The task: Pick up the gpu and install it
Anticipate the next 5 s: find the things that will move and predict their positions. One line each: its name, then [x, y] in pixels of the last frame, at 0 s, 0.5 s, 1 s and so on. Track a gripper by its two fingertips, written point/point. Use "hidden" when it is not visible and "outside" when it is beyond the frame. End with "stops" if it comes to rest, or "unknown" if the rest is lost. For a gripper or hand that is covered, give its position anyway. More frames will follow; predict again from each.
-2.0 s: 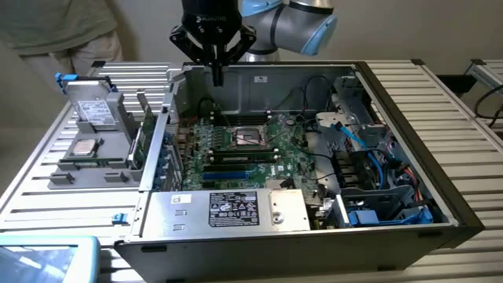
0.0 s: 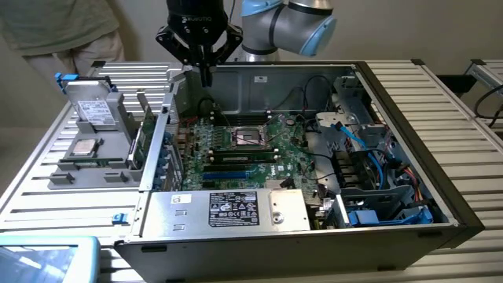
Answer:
gripper: [208, 83]/[207, 83] [195, 83]/[194, 83] [182, 84]/[181, 84] [170, 84]/[169, 84] [160, 84]/[158, 84] [148, 84]/[147, 84] [135, 85]/[134, 85] [125, 87]/[123, 87] stops

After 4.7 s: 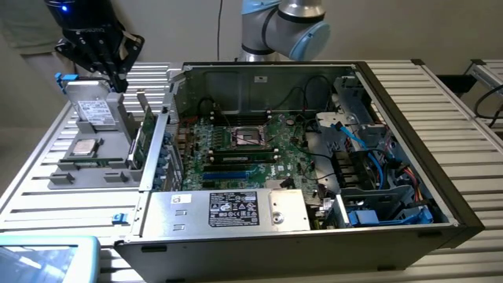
gripper: [123, 89]/[122, 89] [123, 89]/[122, 89] [122, 89]/[121, 89] [122, 89]/[121, 89] [127, 89]/[116, 90] [131, 92]/[111, 92] [130, 96]/[111, 96] [131, 100]/[112, 100] [132, 104]/[114, 104] [132, 106]/[114, 106] [133, 110]/[115, 110]

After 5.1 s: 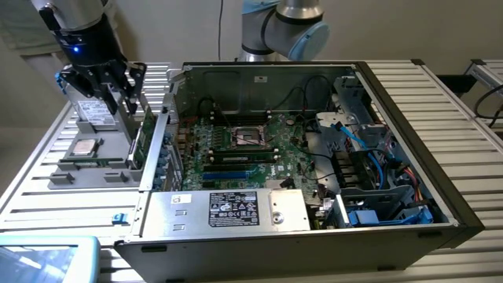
gripper: [134, 111]/[116, 111] [134, 114]/[116, 114] [135, 116]/[118, 116] [137, 118]/[120, 118] [138, 121]/[121, 121] [139, 124]/[122, 124] [140, 127]/[124, 128] [142, 130]/[125, 130] [143, 133]/[127, 133] [144, 135]/[128, 136] [145, 138]/[130, 138]

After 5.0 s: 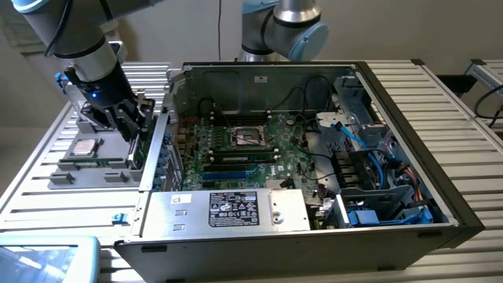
gripper: [145, 138]/[130, 138] [146, 139]/[130, 139] [148, 140]/[132, 141] [149, 141]/[134, 141] [151, 141]/[135, 142] [151, 142]/[136, 143] [150, 143]/[137, 143] [148, 143]/[140, 144] [148, 143]/[139, 144] [146, 140]/[137, 140] [144, 134]/[135, 135]

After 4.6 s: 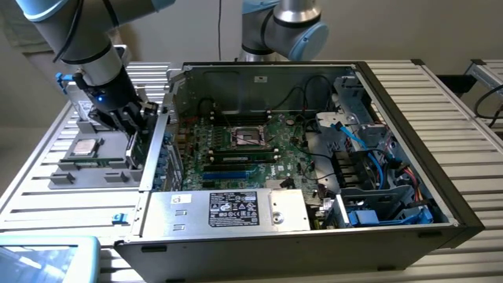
green graphics card: [140, 137] [137, 130] [134, 124] [130, 118] [127, 111] [123, 104] [119, 96] [118, 89] [118, 82] [122, 75] [130, 70]
gripper: [146, 139]/[137, 139] [143, 133]/[134, 133] [140, 126]/[130, 126] [136, 118]/[127, 118] [133, 110]/[123, 110] [128, 101]/[118, 101] [125, 94]/[114, 94] [122, 86]/[111, 86] [123, 77]/[112, 77] [129, 70]/[117, 69] [138, 64]/[126, 63]

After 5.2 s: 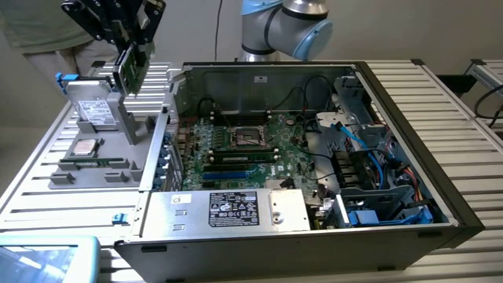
green graphics card: [134, 68] [146, 66] [159, 65] [173, 64] [187, 64] [201, 64] [214, 64] [227, 64] [241, 64] [254, 64] [264, 64]
gripper: [141, 62]/[129, 62] [153, 60]/[141, 60] [167, 60]/[155, 59] [181, 60]/[169, 59] [194, 59]/[183, 59] [208, 59]/[197, 59] [222, 59]/[210, 59] [236, 59]/[224, 59] [249, 60]/[238, 59] [258, 60]/[246, 60] [268, 61]/[257, 60]

